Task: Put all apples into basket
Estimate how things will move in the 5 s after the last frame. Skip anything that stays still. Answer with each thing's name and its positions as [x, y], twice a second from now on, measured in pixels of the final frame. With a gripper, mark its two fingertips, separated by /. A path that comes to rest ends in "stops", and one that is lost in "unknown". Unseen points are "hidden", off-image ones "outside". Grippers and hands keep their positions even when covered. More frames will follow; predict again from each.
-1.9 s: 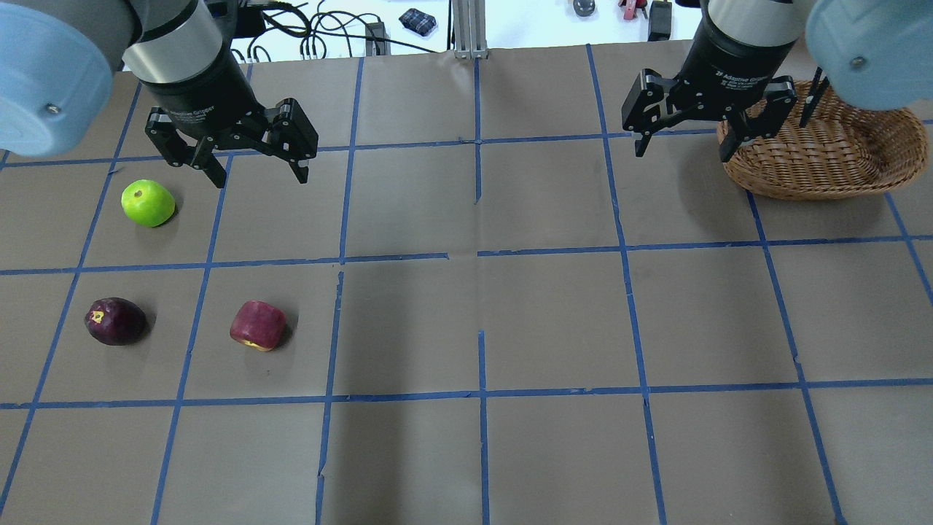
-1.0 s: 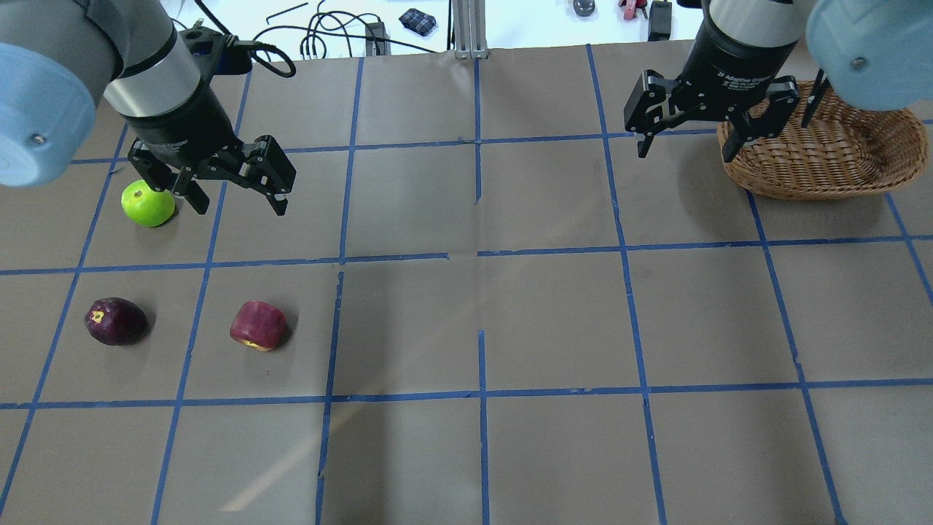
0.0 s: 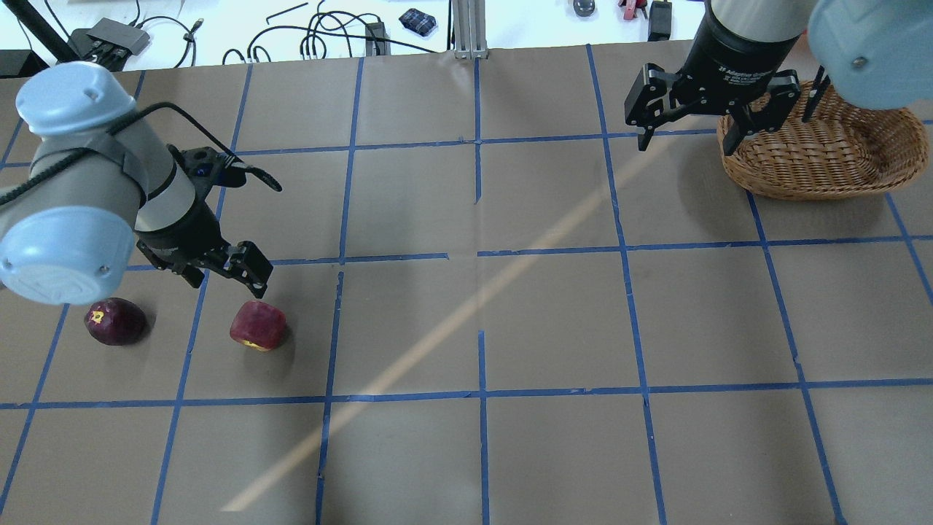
red apple: [258, 325] [258, 325] [258, 324] [284, 301] [373, 262] [465, 261] [474, 256] [490, 254] [482, 254] stops
robot's left gripper: [203, 308]/[257, 318] [220, 323]/[272, 332] [235, 324]/[283, 332] [252, 305]/[295, 304] [359, 264]/[404, 255] [445, 268]/[487, 259] [452, 254]/[498, 246] [394, 229]/[449, 218] [209, 250]/[271, 248] [96, 283]/[151, 288] [81, 303]/[131, 314]
robot's right gripper: [643, 142]/[721, 147] [640, 144]/[717, 149] [641, 142]/[718, 147] [643, 140]/[719, 145] [644, 141]/[720, 145] [635, 150]/[707, 154] [630, 154]/[700, 158] [624, 161]/[692, 166] [533, 174]/[592, 184] [470, 202]/[524, 209] [462, 229]/[513, 234]

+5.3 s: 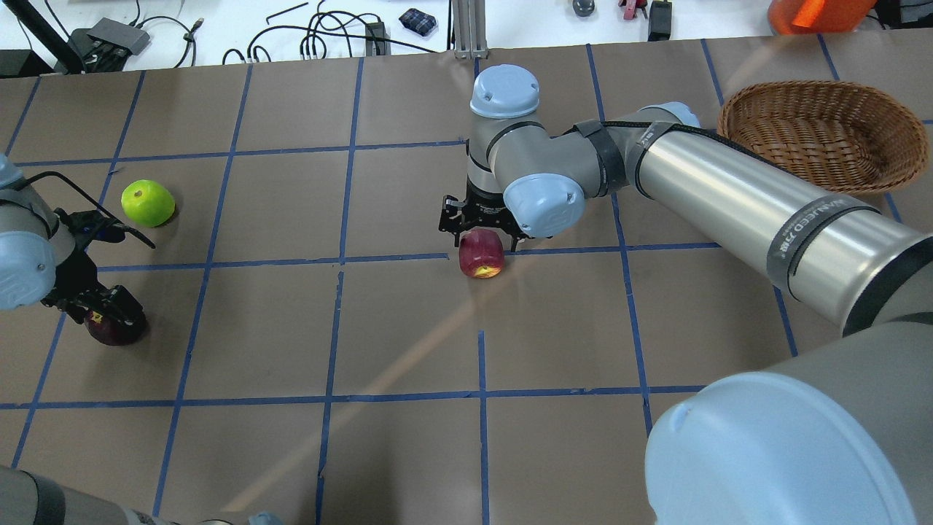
red apple: [481, 254] [481, 254] [514, 213] [662, 176] [832, 140] [872, 141] [891, 145] [884, 150] stops
dark purple apple: [115, 321] [119, 320] [158, 296] [264, 264] [384, 231] [441, 244] [477, 254] stops
robot's left gripper: [85, 319]/[134, 328] [101, 322]/[147, 330] [139, 304]/[177, 309] [240, 256]/[285, 252] [387, 236]/[434, 231] [450, 257]/[493, 256] [443, 250]/[495, 248] [364, 206]/[421, 203] [222, 171]/[278, 171] [132, 163]/[183, 171] [102, 175]/[146, 188]
robot's right gripper: [461, 244]/[512, 248] [458, 256]/[506, 261] [475, 220]/[518, 224] [650, 153]/[698, 156] [824, 134]/[875, 130] [872, 136]/[922, 129] [861, 146]/[909, 140] [858, 144]/[916, 136] [843, 118]/[904, 114] [706, 117]/[767, 128] [538, 166]/[596, 179]

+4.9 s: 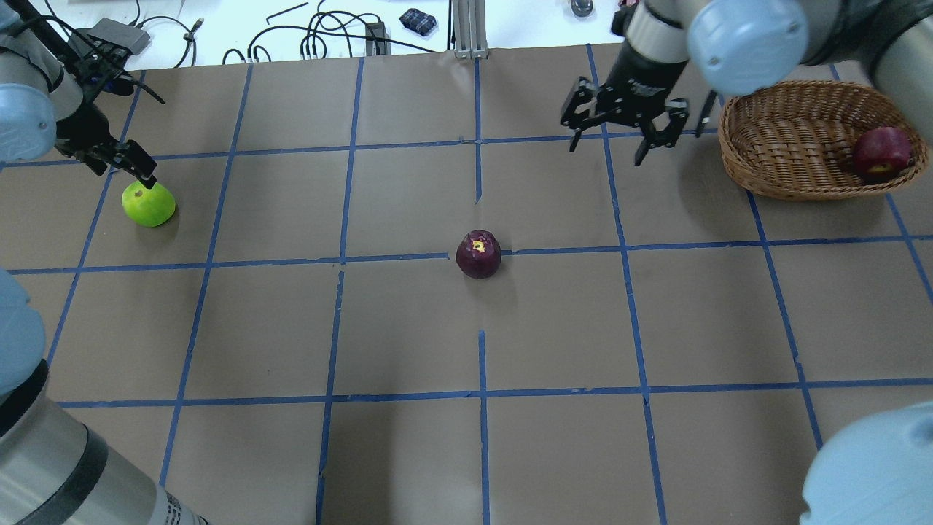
dark purple apple: [478, 254] [478, 254] [478, 254] [478, 254] [475, 252] [575, 204] [685, 161] [791, 138] [831, 131] [825, 141] [822, 148]
green apple: [147, 203] [149, 203] [151, 203] [174, 192] [270, 184] [369, 215] [446, 244] [468, 261] [474, 268] stops
robot's left gripper: [103, 172]/[149, 184] [116, 185]/[158, 196] [137, 195]/[174, 205] [163, 185]/[199, 195] [256, 179]/[301, 183] [363, 210]/[409, 207] [431, 247]/[476, 240] [445, 255]/[496, 245] [417, 239]/[475, 230] [327, 240]/[397, 234] [241, 213]/[314, 210]
robot's right gripper: [568, 152]/[627, 165] [481, 201]/[533, 218] [460, 228]/[510, 244] [452, 247]/[502, 260] [457, 251]/[497, 262] [505, 212]/[547, 223] [682, 157]/[731, 162] [803, 128]/[853, 124] [811, 134]/[857, 130] [802, 146]/[847, 142] [798, 149]/[850, 144]

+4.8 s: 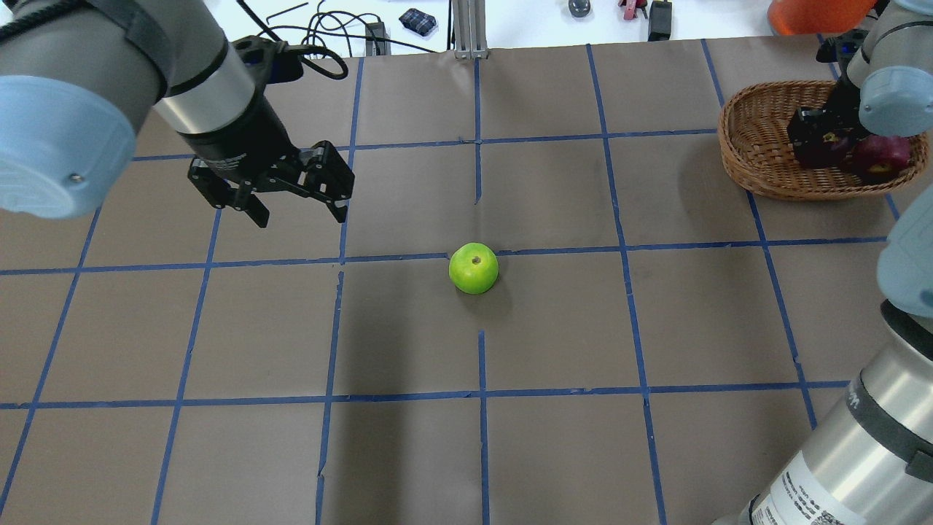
green apple: [474, 268] [474, 268] [474, 268] [474, 268] [474, 268] [472, 268] [469, 262] [494, 233] [626, 166] [742, 121] [802, 128]
robot's left gripper: [272, 222]/[344, 218] [205, 205]/[282, 205] stops
robot's right gripper: [800, 149]/[845, 145] [800, 145]/[856, 140] [739, 127]/[797, 128] [571, 167]/[629, 169] [478, 218]/[531, 231] [447, 254]/[497, 267] [444, 269]/[492, 280] [450, 235]/[495, 246] [580, 145]/[629, 159] [715, 120]/[768, 123] [777, 133]/[827, 130]

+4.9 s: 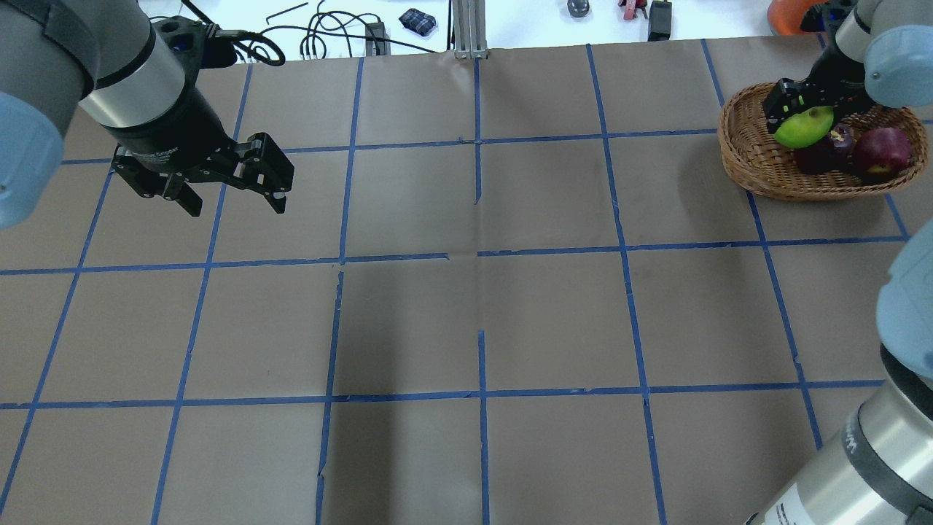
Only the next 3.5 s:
green apple: [805, 125] [794, 135] [783, 145] [768, 153] stops
robot's right gripper: [772, 128]/[823, 126] [766, 141]/[814, 142] [757, 147]/[803, 148] [762, 139]/[814, 141] [737, 131]/[797, 134] [656, 193]/[727, 200] [650, 187]/[726, 193] [633, 188]/[711, 192]

